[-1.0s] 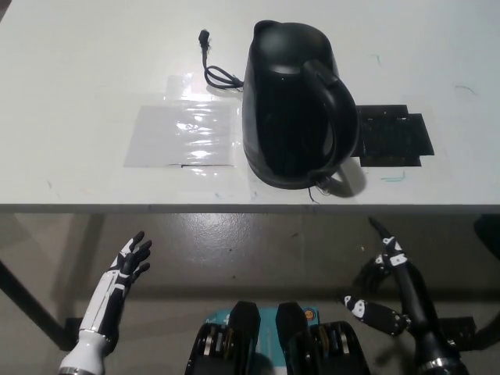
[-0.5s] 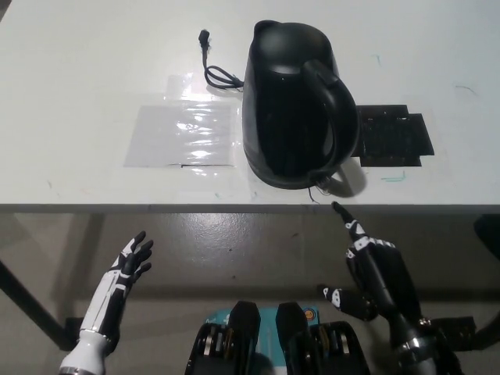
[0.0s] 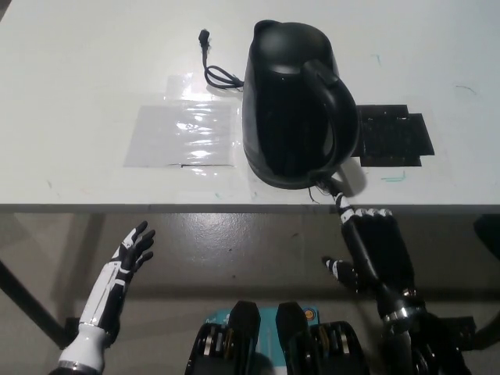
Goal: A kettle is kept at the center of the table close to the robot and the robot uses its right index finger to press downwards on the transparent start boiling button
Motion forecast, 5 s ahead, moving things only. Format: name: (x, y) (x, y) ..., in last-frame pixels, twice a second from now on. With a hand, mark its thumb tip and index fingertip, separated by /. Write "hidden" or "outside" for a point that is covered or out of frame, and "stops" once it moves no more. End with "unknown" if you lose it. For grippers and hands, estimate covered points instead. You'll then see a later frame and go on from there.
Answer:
left robot hand: (152, 241)/(145, 222) (153, 233)/(146, 214) (153, 231)/(146, 212) (154, 227)/(147, 209) (153, 227)/(147, 208) (153, 227)/(147, 208) (153, 225)/(147, 207) stops
right robot hand: (324, 259)/(326, 180) (334, 251)/(332, 173) (335, 254)/(330, 175) (333, 255)/(325, 177) (334, 254)/(323, 177) (336, 253)/(325, 176) (336, 253)/(325, 177) (333, 251)/(322, 178) (329, 252)/(322, 177) (322, 255)/(327, 173) (343, 283)/(363, 192)

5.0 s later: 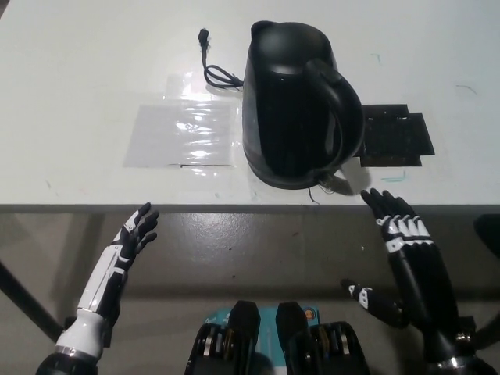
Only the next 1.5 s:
left robot hand: (155, 222)/(149, 204) (155, 233)/(148, 214) (153, 247)/(147, 229) (152, 258)/(146, 240)
right robot hand: (343, 283)/(363, 192) (383, 295)/(420, 205) (381, 311)/(435, 231) (382, 319)/(442, 245)

